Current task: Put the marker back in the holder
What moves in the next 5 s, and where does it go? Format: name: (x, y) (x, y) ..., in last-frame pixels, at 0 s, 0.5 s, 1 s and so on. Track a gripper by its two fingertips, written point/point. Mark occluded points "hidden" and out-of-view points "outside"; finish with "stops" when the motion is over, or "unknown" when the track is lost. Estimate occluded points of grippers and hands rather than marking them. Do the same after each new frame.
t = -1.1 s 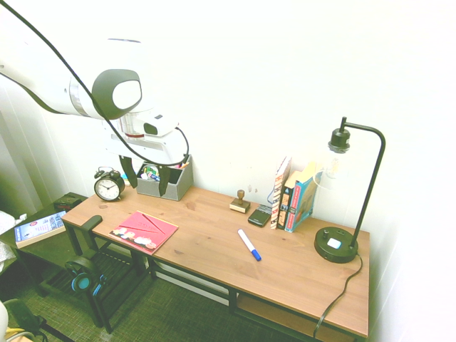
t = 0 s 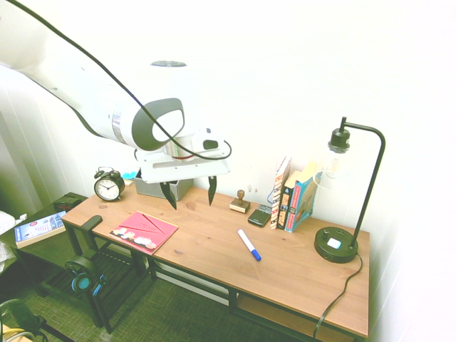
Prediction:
white marker with blue cap: (249, 244) (249, 244) (249, 244) (250, 244) (256, 245) (246, 228) (233, 209) (196, 190) (159, 171) (148, 159) (156, 168)
gripper: (213, 203)/(181, 207) (242, 238)/(212, 243) (258, 246)/(229, 249) (262, 248)/(243, 250) (263, 255)/(253, 256) (261, 254)/(259, 254) (238, 222)/(236, 222) (179, 189)/(177, 188) (130, 164)/(129, 163) (136, 155)/(136, 154) (146, 168)/(145, 167)

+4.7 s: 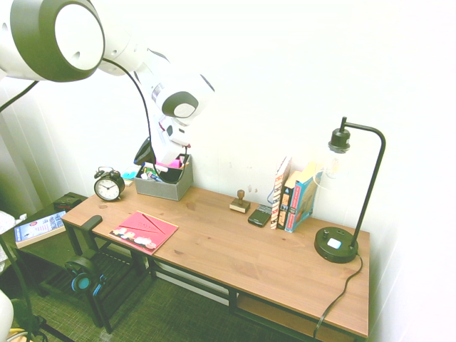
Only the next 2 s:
white marker with blue cap: (151, 166) (160, 171) (165, 180) stops
gripper: (139, 161)/(138, 160) (149, 168)/(148, 167) (151, 172)/(150, 169) (149, 170)/(141, 160) (158, 169)/(141, 163)

